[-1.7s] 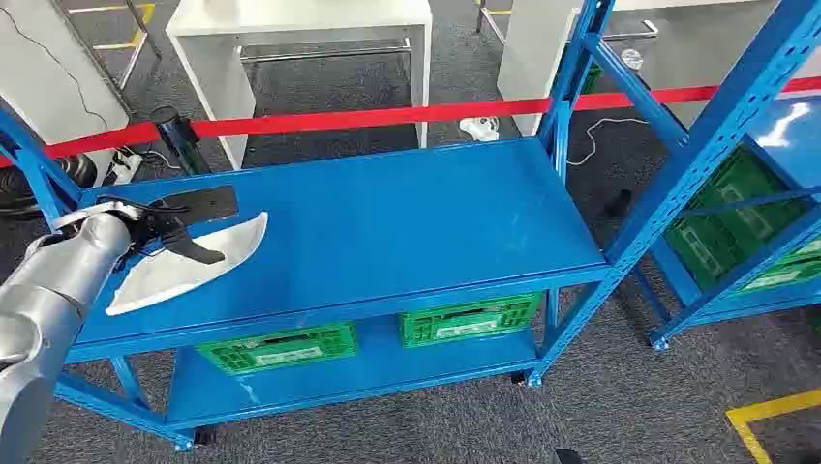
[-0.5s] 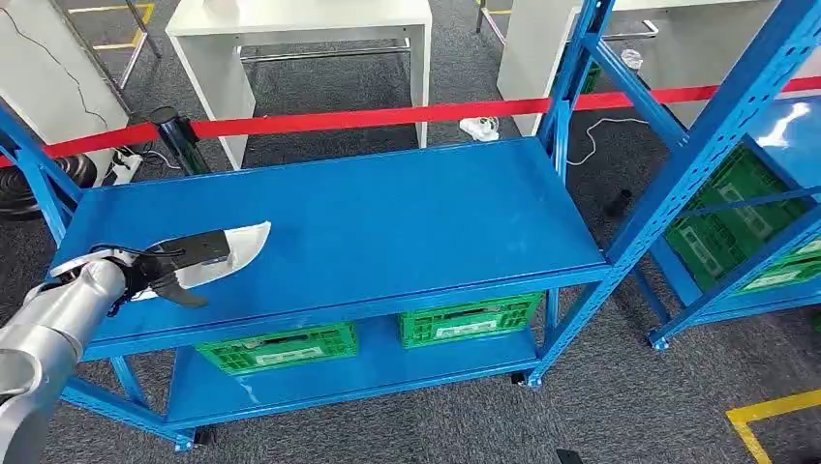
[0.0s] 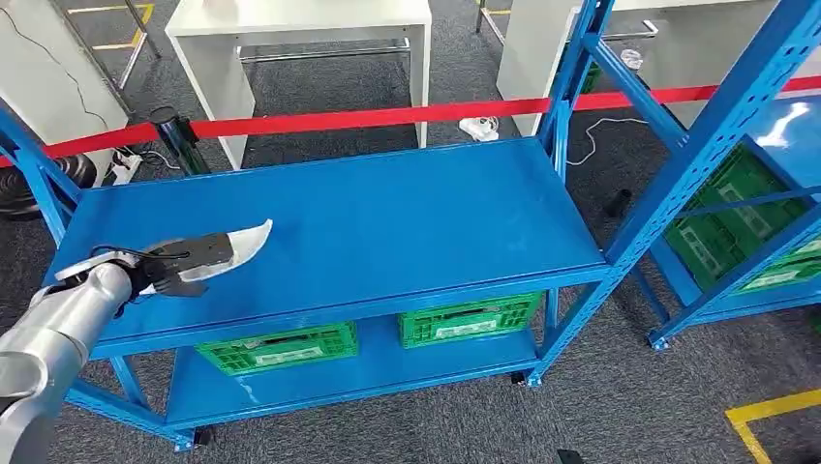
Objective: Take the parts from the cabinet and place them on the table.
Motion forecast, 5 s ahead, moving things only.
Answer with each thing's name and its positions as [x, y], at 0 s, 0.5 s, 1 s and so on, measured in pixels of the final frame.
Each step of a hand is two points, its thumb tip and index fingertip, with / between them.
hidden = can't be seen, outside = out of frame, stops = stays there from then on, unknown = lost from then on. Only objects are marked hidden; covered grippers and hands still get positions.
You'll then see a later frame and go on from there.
white mirror cover: [203, 259] [206, 253] [209, 248] [214, 237] [217, 178] [148, 72] [98, 78] [124, 77] [140, 88] [157, 99] [174, 108]
left robot hand: [205, 290]/[214, 245] [207, 277]/[213, 241] [210, 266]/[212, 238] [216, 255]/[214, 225] [216, 190]/[203, 164] [135, 94]/[109, 69] [81, 103]/[52, 77] [112, 108]/[80, 79] [126, 130]/[95, 99] [139, 152]/[109, 118] [153, 170]/[125, 132]

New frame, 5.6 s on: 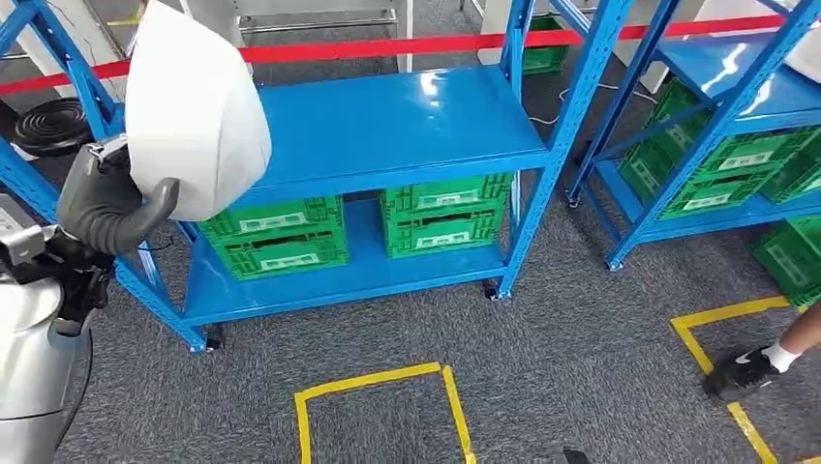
white mirror cover: [195, 115] [213, 104] [221, 102] [217, 100] [208, 100] [199, 100] [197, 101] [199, 103] stops
left robot hand: [171, 182]/[146, 141] [187, 168]/[163, 127] [193, 164]/[170, 123] [188, 162]/[165, 121] [180, 162]/[157, 121] [172, 162]/[148, 122] [171, 163]/[147, 124] [173, 166]/[150, 127] [176, 169]/[153, 130] stops

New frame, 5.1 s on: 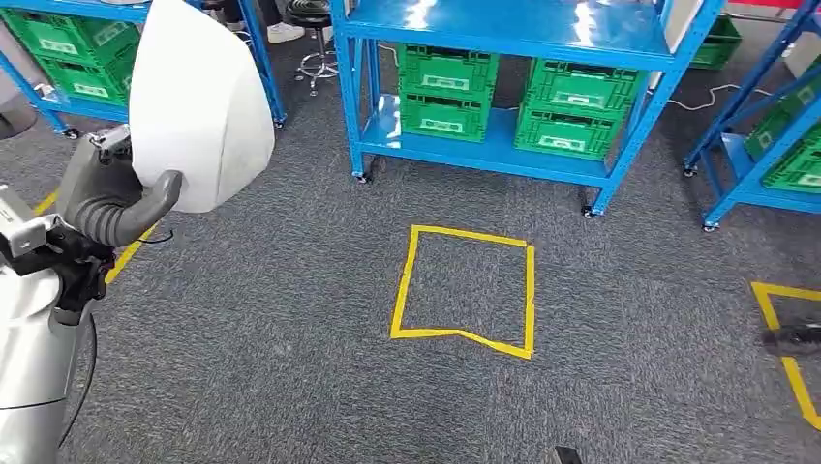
white mirror cover: [199, 108] [189, 108] [182, 103] [169, 101] [156, 99] [148, 97] [149, 96] [151, 94] [161, 85] [165, 89] [165, 92]
left robot hand: [172, 174]/[149, 133] [163, 177]/[137, 135] [156, 170]/[131, 129] [144, 168]/[117, 128] [132, 165]/[102, 126] [125, 162]/[94, 125] [126, 161]/[96, 124] [127, 160]/[98, 122] [136, 152]/[108, 113] [140, 156]/[112, 116] [141, 159]/[113, 120]

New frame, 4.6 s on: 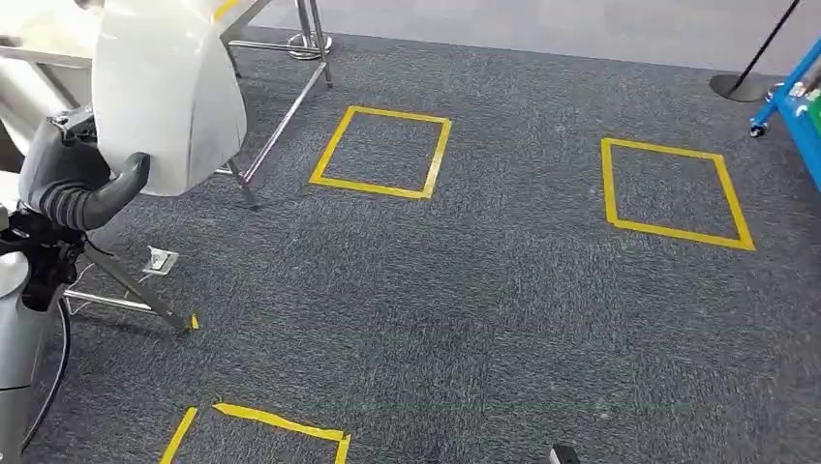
white mirror cover: [166, 91] [164, 92] [161, 97] [157, 103] [153, 109] [150, 100] [148, 98] [151, 95] [150, 97] [145, 103] [134, 105]
left robot hand: [140, 158]/[113, 118] [141, 160]/[113, 120] [137, 165]/[109, 125] [131, 171]/[105, 131] [126, 177]/[100, 137] [128, 169]/[99, 130] [127, 167]/[98, 129] [131, 163]/[102, 126] [127, 165]/[98, 127] [120, 170]/[91, 132] [111, 175]/[82, 136]

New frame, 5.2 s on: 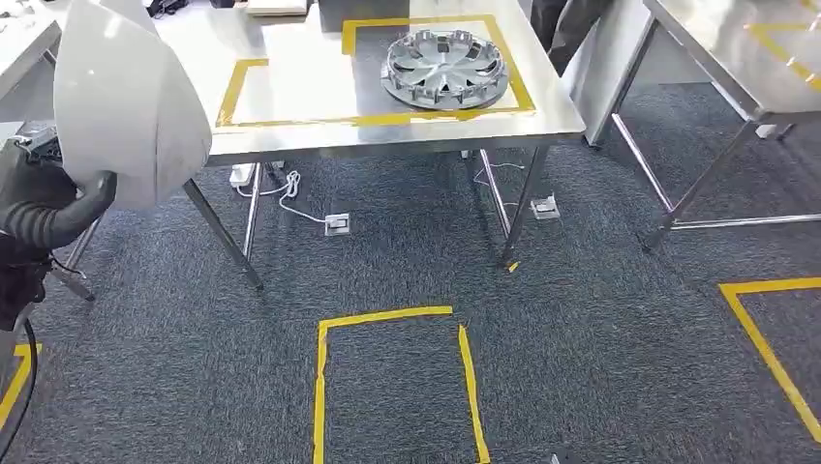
white mirror cover: [128, 105] [124, 103] [124, 104] [128, 106] [125, 112] [122, 120] [120, 125] stops
left robot hand: [108, 176]/[77, 137] [104, 174]/[72, 135] [104, 174]/[73, 136] [107, 176]/[76, 138] [105, 182]/[74, 145] [101, 189]/[70, 153] [99, 194]/[68, 158] stops

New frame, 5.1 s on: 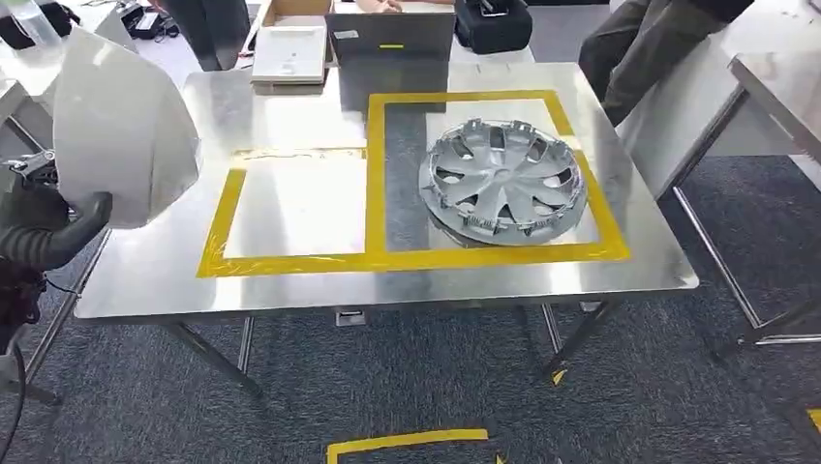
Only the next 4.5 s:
white mirror cover: [124, 129] [128, 125] [132, 120] [203, 137] [272, 165] [286, 207] [292, 234] [285, 236] [264, 233] [248, 218]
left robot hand: [103, 196]/[73, 162] [114, 179]/[86, 147] [125, 162]/[100, 133] [198, 167]/[188, 142] [264, 189]/[265, 167] [276, 229]/[286, 182] [276, 251]/[290, 190] outside outside outside

